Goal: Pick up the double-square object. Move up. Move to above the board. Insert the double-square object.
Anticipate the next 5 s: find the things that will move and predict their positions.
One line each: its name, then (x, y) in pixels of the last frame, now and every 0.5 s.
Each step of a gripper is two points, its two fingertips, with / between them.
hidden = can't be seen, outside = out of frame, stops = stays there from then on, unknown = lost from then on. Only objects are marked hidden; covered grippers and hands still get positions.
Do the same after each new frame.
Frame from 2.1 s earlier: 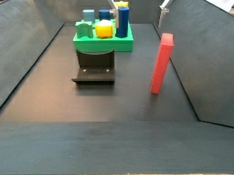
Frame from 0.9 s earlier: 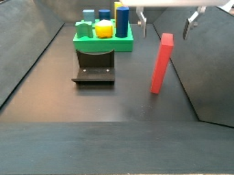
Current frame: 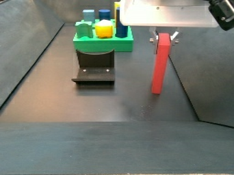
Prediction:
red double-square block: (161, 63) (161, 62) (162, 58) (163, 41) (164, 24) (166, 14) (157, 7) (147, 3) hidden hidden hidden
gripper: (154, 52)/(169, 53) (154, 51)/(169, 52) (155, 49)/(170, 49) (158, 31)/(174, 33) (156, 5)/(173, 5) outside outside outside outside outside outside

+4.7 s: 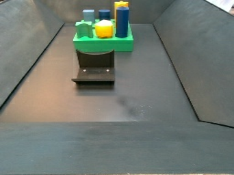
red double-square block: hidden hidden hidden hidden hidden hidden (94, 3) (91, 4) (87, 7) (88, 9) (87, 11)

